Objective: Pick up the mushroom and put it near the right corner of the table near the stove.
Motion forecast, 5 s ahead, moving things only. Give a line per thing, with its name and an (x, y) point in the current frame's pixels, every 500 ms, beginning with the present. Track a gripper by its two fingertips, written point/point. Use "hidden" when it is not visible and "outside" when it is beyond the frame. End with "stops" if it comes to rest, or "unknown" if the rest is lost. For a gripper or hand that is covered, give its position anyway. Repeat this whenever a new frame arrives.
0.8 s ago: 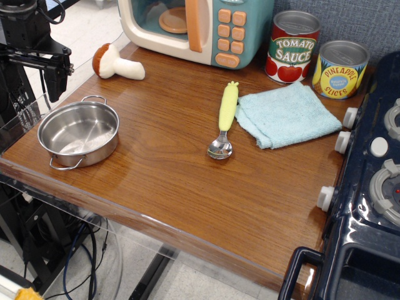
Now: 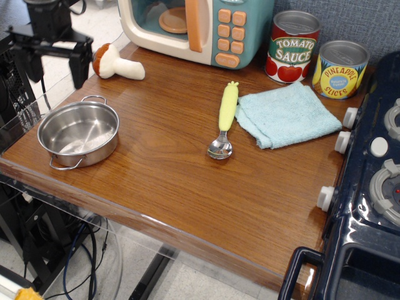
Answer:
plush mushroom with brown cap: (116, 64) (116, 64) (116, 64) (118, 63) (115, 58) (104, 48) (127, 88) (158, 140) (189, 193) (215, 220) (239, 222)
black robot gripper: (36, 82)/(79, 88) (66, 63)/(106, 69) (87, 56)/(125, 62) (96, 58)/(122, 64) (97, 53)/(112, 57) (85, 42)/(98, 45) (108, 78)/(121, 83) (138, 126)/(152, 134) (169, 174)/(184, 185) (196, 201)/(210, 213) (221, 204)/(235, 216)

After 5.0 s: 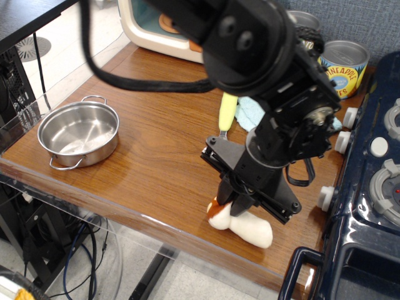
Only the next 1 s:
black robot gripper: (221, 204)/(235, 216) (214, 191)/(242, 214) (204, 165)/(245, 195)

